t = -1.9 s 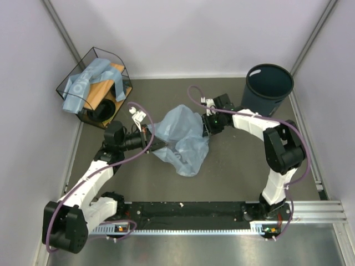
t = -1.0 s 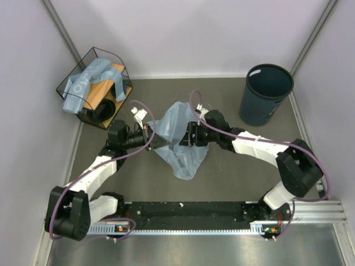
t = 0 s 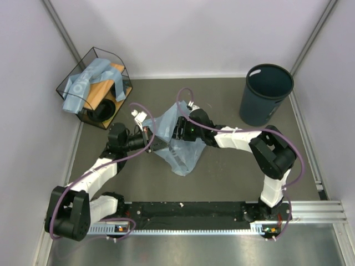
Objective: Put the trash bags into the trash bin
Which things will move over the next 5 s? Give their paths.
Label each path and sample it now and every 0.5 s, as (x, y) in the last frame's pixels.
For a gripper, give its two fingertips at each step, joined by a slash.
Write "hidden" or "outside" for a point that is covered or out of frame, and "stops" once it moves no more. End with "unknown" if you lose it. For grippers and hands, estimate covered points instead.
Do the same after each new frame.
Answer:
light blue plastic trash bag: (179, 139) (179, 139) (178, 140) (178, 131) (183, 134) (183, 137) (183, 138) (184, 142) (178, 138) (187, 79) (188, 96)
robot's left gripper: (170, 144)/(170, 144) (170, 145)/(170, 145) (170, 145)/(170, 145) (167, 134)/(167, 134) (173, 134)/(173, 134) (172, 136)/(172, 136) (181, 142)/(181, 142) (183, 145)/(183, 145) (167, 131)/(167, 131) (160, 37)/(160, 37) (158, 163)/(158, 163)
robot's right gripper: (170, 136)/(179, 137) (169, 133)/(177, 133) (171, 139)/(175, 139) (184, 127)/(184, 127) (184, 135)/(184, 135) (181, 140)/(181, 140) (179, 142)/(179, 142) (175, 144)/(177, 141) (193, 129)/(193, 129) (224, 31)/(224, 31) (216, 162)/(216, 162)

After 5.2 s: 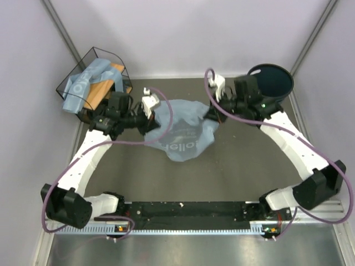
light blue plastic trash bag: (181, 129) (173, 126) (165, 123) (170, 126) (171, 127) (162, 130) (150, 135) (143, 139) stops
dark blue trash bin: (266, 94) (266, 94) (266, 94) (266, 94) (266, 94) (233, 107) (195, 123) (186, 130) stops
black bin rim ring: (270, 81) (270, 81) (270, 81) (270, 81) (270, 81) (260, 90) (250, 100) (257, 109) (268, 117) (265, 117) (262, 116)
robot's left gripper: (160, 126)/(160, 126) (148, 102)/(148, 102) (137, 135)/(137, 135) (130, 130)/(139, 145) (131, 127)/(141, 144) (138, 115)/(146, 127) (171, 97)/(178, 104) (173, 101)/(182, 107) (163, 104)/(171, 112) (160, 105)/(169, 114) (160, 109)/(169, 118)
robot's right gripper: (203, 119)/(203, 119) (186, 97)/(186, 97) (184, 139)/(189, 129) (237, 107)/(252, 93) (251, 106)/(262, 93) (255, 107)/(255, 107) (244, 128)/(244, 128) (247, 128)/(247, 128) (257, 125)/(259, 123) (233, 112)/(240, 98) (210, 114)/(212, 104)

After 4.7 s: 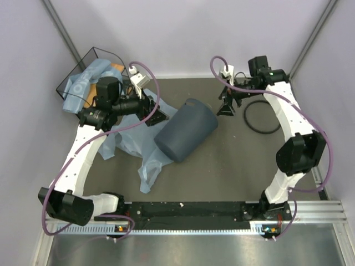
light blue plastic trash bag: (141, 137) (141, 137) (143, 135) (149, 133) (151, 131) (149, 131) (148, 130) (148, 129) (148, 127) (149, 125) (147, 120)
dark blue trash bin: (186, 130) (186, 130) (190, 128) (216, 121) (229, 135) (225, 134) (217, 137) (209, 137) (203, 133) (201, 128) (207, 134)
robot's left gripper: (160, 107)/(169, 116) (160, 111)/(169, 120) (159, 114)/(168, 122) (140, 115)/(150, 129) (148, 155)/(149, 176) (155, 161)/(149, 181) (156, 174)/(146, 189) (149, 178)/(149, 178) (153, 143)/(153, 143) (147, 121)/(147, 121) (145, 105)/(145, 105)
robot's right gripper: (216, 114)/(219, 99) (206, 116)/(207, 110) (206, 117)/(206, 117) (225, 123)/(225, 123) (228, 141)/(228, 141) (220, 141)/(220, 141) (217, 143)/(217, 143) (204, 146)/(204, 146) (198, 149)/(198, 149) (202, 141)/(202, 141) (209, 149)/(209, 149)

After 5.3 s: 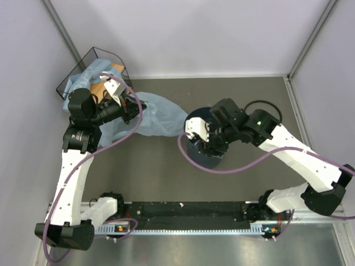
light blue plastic trash bag: (144, 117) (141, 122) (140, 124) (139, 126) (143, 109) (152, 90) (167, 76) (181, 63) (184, 73) (186, 85) (195, 99)
robot's left gripper: (149, 104)/(149, 104) (152, 103)/(152, 103) (153, 104)/(153, 104) (133, 91)/(140, 100) (75, 106)/(88, 104) (83, 123)/(98, 126) (127, 126)/(137, 138) (138, 104)/(149, 119) (134, 104)/(148, 124) (156, 107)/(165, 124) (152, 113)/(152, 113)
robot's right gripper: (207, 155)/(208, 141) (184, 135)/(188, 111) (153, 127)/(156, 105) (146, 111)/(146, 111) (154, 64)/(154, 64) (165, 45)/(165, 45) (179, 21)/(179, 21) (194, 8)/(194, 8) outside (217, 5)/(217, 5) (222, 47)/(222, 47)

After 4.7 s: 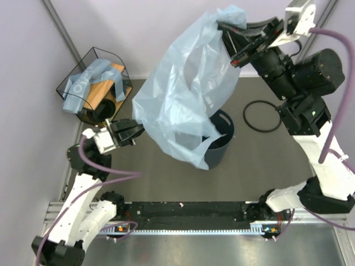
light blue plastic trash bag: (187, 91) (205, 105) (232, 113) (227, 112) (224, 113) (225, 111) (218, 118) (219, 112) (217, 107) (212, 110) (209, 120)
robot's left gripper: (156, 118)/(156, 118) (178, 108)/(178, 108) (212, 114)/(212, 114) (208, 125)/(210, 130) (194, 116)/(194, 117) (207, 128)/(208, 129) (170, 100)/(175, 118) (214, 126)/(214, 150) (197, 121)/(199, 127) (189, 120)/(189, 120) (172, 134)/(172, 134)
robot's right gripper: (215, 21)/(215, 21) (246, 57)/(246, 57) (257, 74)/(257, 74) (244, 75)/(244, 75) (243, 73)/(243, 73) (239, 75)/(239, 75) (227, 88)/(227, 88) (222, 75)/(222, 75) (215, 75)/(215, 75) (230, 92)/(231, 92) (241, 123)/(241, 123)

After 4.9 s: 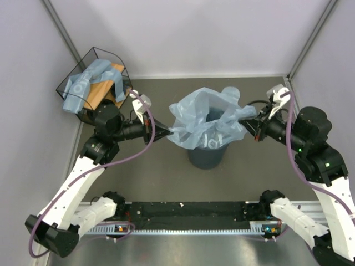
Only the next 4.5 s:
light blue plastic trash bag: (209, 119) (211, 130) (210, 129) (209, 127) (209, 121) (208, 122) (206, 121) (207, 121) (208, 123) (207, 127)
robot's left gripper: (174, 131)/(174, 131) (164, 141)/(164, 141) (160, 134)/(165, 147) (179, 124)/(182, 137) (185, 104)/(185, 104) (185, 114)/(185, 114) (166, 76)/(175, 86) (208, 119)/(211, 137) (214, 140)/(214, 140) (204, 173)/(204, 173)
robot's right gripper: (239, 118)/(239, 118) (253, 134)/(253, 134) (246, 138)/(246, 138) (245, 135)/(248, 133) (244, 109)/(245, 109) (239, 110)/(239, 110) (238, 111)/(238, 111) (238, 111)/(238, 111) (239, 111)/(239, 111) (239, 120)/(239, 120)

